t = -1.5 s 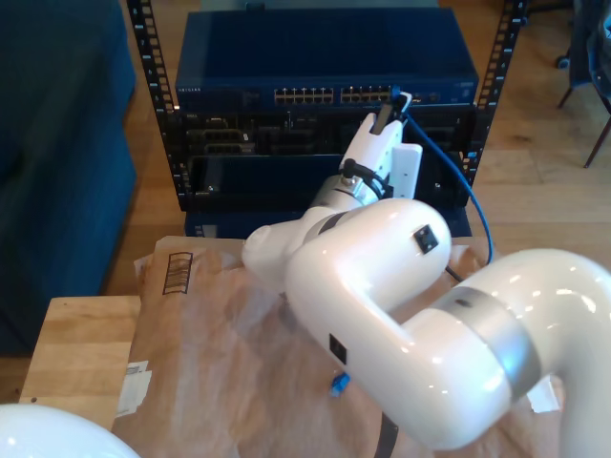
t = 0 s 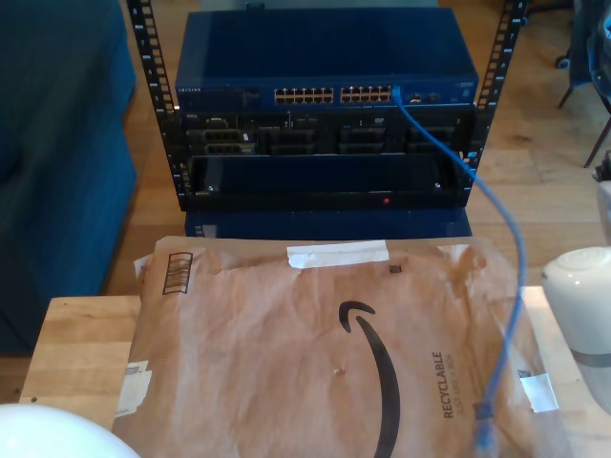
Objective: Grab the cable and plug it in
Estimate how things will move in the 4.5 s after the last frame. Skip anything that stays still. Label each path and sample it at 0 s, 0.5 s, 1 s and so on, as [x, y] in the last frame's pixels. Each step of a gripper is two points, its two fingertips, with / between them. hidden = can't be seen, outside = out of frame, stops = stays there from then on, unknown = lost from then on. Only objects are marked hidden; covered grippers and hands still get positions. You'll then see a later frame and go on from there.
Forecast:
blue ethernet cable: [519, 244] [492, 253] [470, 260] stops
robot's right gripper: [602, 182]/outside outside outside outside outside outside outside outside stops

